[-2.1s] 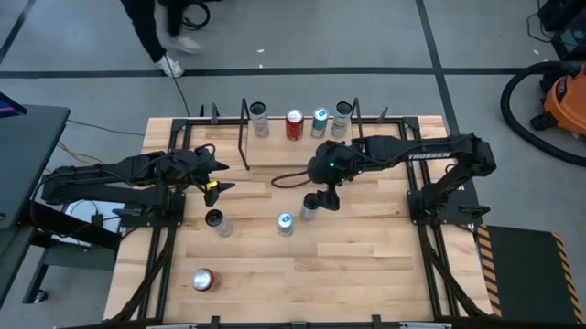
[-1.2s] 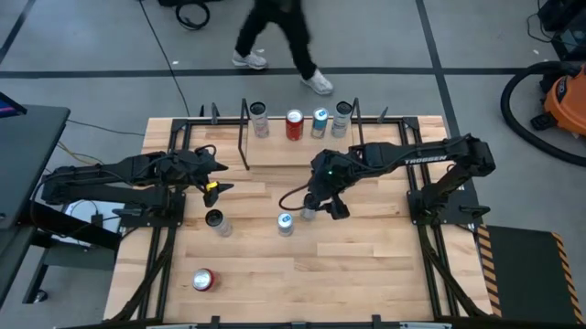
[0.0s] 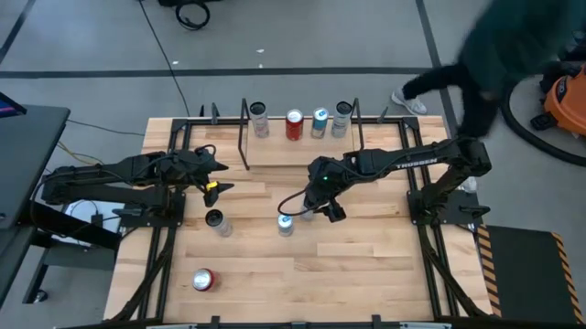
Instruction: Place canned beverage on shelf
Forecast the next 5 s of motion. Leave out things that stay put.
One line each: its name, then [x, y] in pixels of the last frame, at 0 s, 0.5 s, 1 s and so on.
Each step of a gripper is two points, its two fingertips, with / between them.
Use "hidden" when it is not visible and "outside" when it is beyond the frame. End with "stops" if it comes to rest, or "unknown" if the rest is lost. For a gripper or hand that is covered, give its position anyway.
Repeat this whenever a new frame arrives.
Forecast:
silver can with black lid: [309, 207] [309, 205] [310, 192] [316, 171] [328, 154] [334, 147] [337, 146] stops
robot's right gripper: [314, 214]/[307, 196] [312, 210]/[308, 193] [307, 197]/[310, 182] [317, 163]/[328, 151] [327, 144]/[342, 137] [333, 144]/[349, 140] [332, 140]/[349, 136] [333, 137]/[350, 133] [333, 134]/[351, 130] [338, 130]/[355, 124] [336, 139]/[351, 132]

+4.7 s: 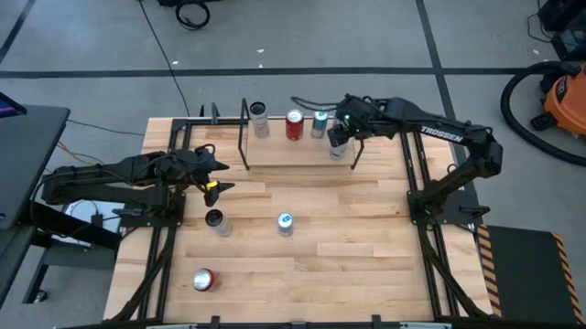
robot's right gripper: [337, 133]/[354, 127] [339, 136]/[352, 131] [348, 134]/[356, 130] [352, 129]/[356, 128] [348, 135]/[352, 133] [348, 134]/[352, 133] [321, 139]/[325, 138] [320, 145]/[321, 145] [328, 144]/[328, 144] [333, 142]/[333, 142] [321, 142]/[322, 142]

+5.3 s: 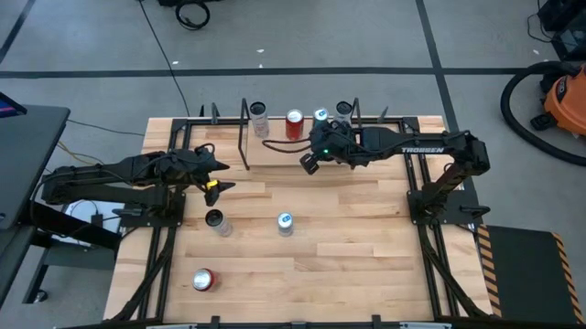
blue and silver can: [286, 224] [286, 224] [286, 224] [286, 224] [286, 224] [286, 224] [286, 224] [286, 224] [287, 218] [292, 199] [310, 153]
robot's right gripper: [312, 144]/[313, 143] [300, 167]/[301, 166] [289, 189]/[292, 180] [286, 204]/[288, 189] [287, 214]/[286, 195] [287, 228]/[284, 207] [285, 230]/[282, 208] [286, 235]/[283, 213] [284, 231]/[282, 214] [289, 212]/[288, 197] [310, 149]/[314, 135]

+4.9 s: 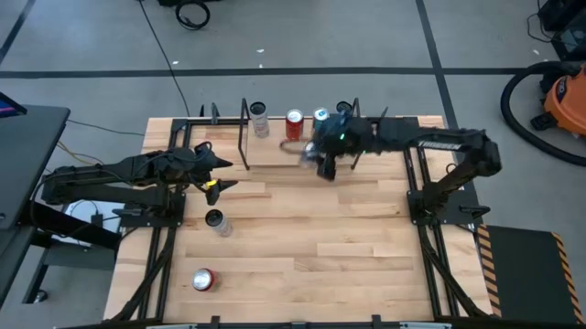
blue and silver can: [309, 155] [317, 143] [318, 148] [319, 145] [319, 146] [319, 146] hidden hidden hidden hidden hidden
robot's right gripper: [307, 159]/[311, 144] [313, 143]/[318, 130] [313, 148]/[318, 136] [314, 144]/[320, 131] [314, 143]/[320, 128] [310, 135]/[317, 120] [299, 158]/[302, 142] [288, 172]/[288, 155] stops

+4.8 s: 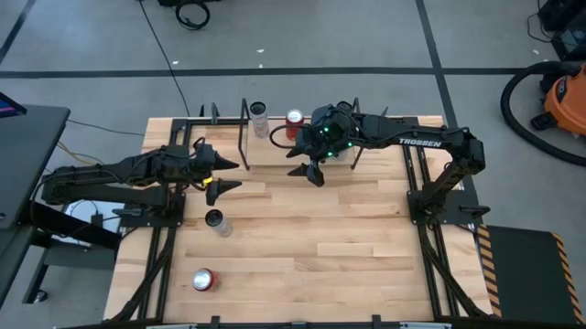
robot's left gripper: [239, 166]/[242, 183] [239, 163]/[242, 180] [238, 168]/[242, 182] [238, 166]/[242, 181] [239, 166]/[243, 180] [240, 156]/[245, 170] [244, 168]/[243, 180] [242, 201]/[241, 215] [227, 227]/[233, 239] [207, 246]/[218, 259] [200, 259]/[213, 270]

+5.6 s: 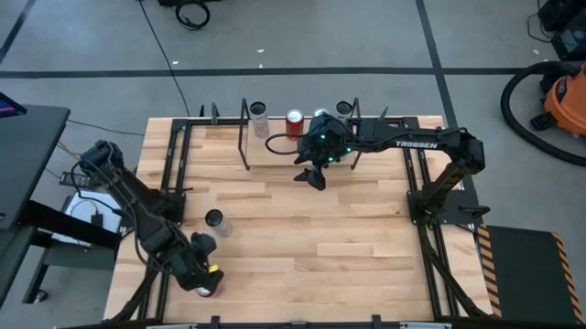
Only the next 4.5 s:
robot's left gripper: [201, 274]/[215, 284] [200, 274]/[214, 284] [207, 269]/[222, 280] [213, 264]/[226, 275] [213, 258]/[226, 269] [209, 256]/[223, 266] [203, 260]/[218, 269] [190, 267]/[208, 279] [193, 275]/[210, 289] [196, 279]/[213, 294]
robot's right gripper: [294, 181]/[295, 165] [292, 178]/[292, 163] [292, 178]/[292, 163] [291, 178]/[292, 162] [286, 175]/[287, 159] [281, 171]/[281, 154] [278, 168]/[277, 151] stops

